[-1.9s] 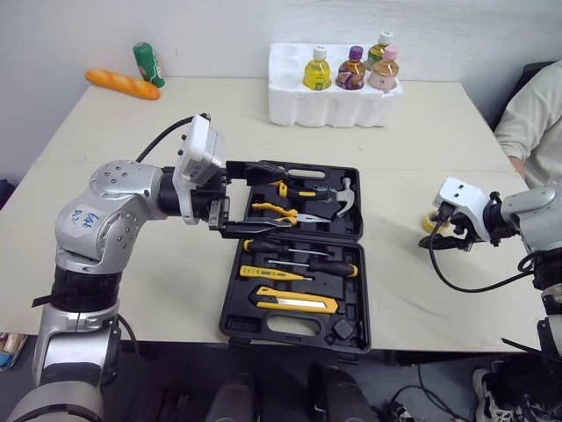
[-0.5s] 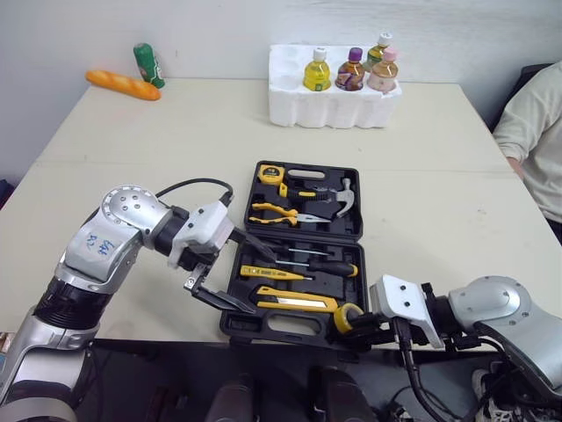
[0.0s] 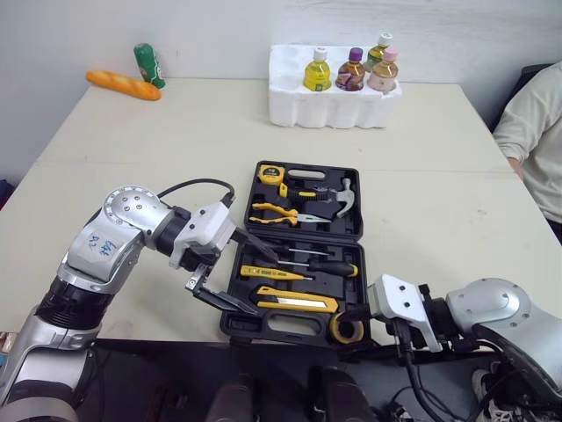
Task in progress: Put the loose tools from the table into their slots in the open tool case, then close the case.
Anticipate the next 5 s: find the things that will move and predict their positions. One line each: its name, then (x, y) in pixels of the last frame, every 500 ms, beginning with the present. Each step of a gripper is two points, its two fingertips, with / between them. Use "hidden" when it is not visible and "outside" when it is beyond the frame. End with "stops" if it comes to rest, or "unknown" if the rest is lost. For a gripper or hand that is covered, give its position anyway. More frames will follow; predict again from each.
left gripper: (256, 313)/(279, 258) (260, 312)/(282, 258) (260, 302)/(278, 252) (260, 293)/(273, 247) (241, 257)/(245, 232) (238, 231)/(237, 225) (250, 239)/(250, 233) (253, 231)/(253, 226) (255, 214)/(255, 209) (260, 213)/(260, 209) (265, 216)/(265, 212)
right gripper: (338, 353)/(340, 316) (329, 329)/(333, 313) (336, 323)/(338, 311) (344, 317)/(342, 308) (370, 278)/(370, 273) (375, 247)/(376, 241) (362, 247)/(363, 241) (358, 236)/(359, 231) (354, 221)/(354, 216) (347, 217)/(347, 212) (345, 223)/(345, 218)

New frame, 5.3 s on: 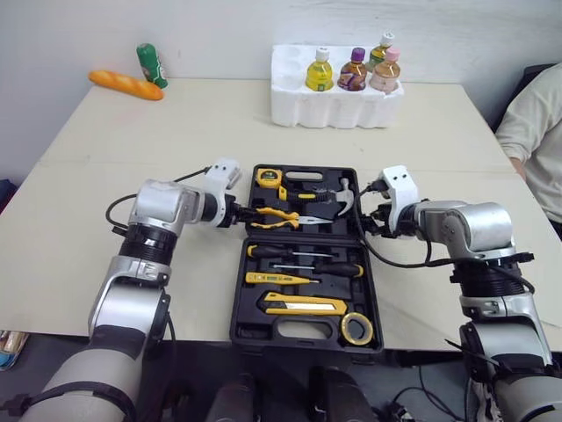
yellow tape roll: (356, 329) (363, 336) (356, 296) (334, 284) hidden hidden hidden hidden hidden hidden hidden
black tool case: (306, 261) (311, 268) (311, 217) (300, 227) (297, 244) (296, 251) (297, 251) (297, 259) (296, 271) (299, 279) (303, 280)
left gripper: (267, 219)/(267, 215) (268, 227)/(268, 222) (268, 186)/(266, 180) (247, 195)/(242, 189) (195, 227)/(178, 212) (203, 214)/(197, 207) (242, 194)/(239, 189) (254, 207)/(252, 202) (247, 242)/(247, 237) (271, 244)/(270, 238) (328, 226)/(326, 221)
right gripper: (346, 225)/(346, 220) (345, 229)/(345, 223) (356, 195)/(357, 189) (355, 210)/(365, 197) (382, 297)/(391, 264) (368, 334)/(368, 327) (356, 324)/(357, 318) (353, 306)/(355, 300) (357, 282)/(358, 276) (367, 264)/(368, 258) (380, 257)/(381, 252)

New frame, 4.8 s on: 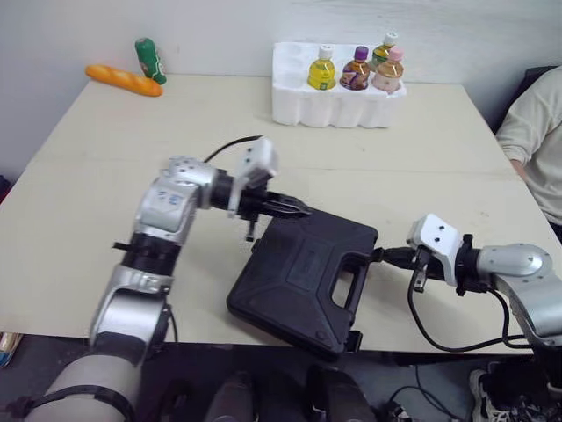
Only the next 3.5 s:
left gripper: (312, 215)/(309, 209) (351, 244)/(351, 239) (353, 244)/(354, 239) (341, 260)/(342, 256) (328, 277)/(330, 273) (323, 290)/(325, 286) (320, 303)/(322, 298) (318, 310)/(321, 306)
right gripper: (379, 257)/(380, 251) (381, 258)/(382, 254) (371, 256)/(371, 251) (373, 281)/(374, 276) (375, 305)/(376, 301) (369, 314)/(370, 309) (360, 319)/(362, 314) (355, 322)/(357, 316)

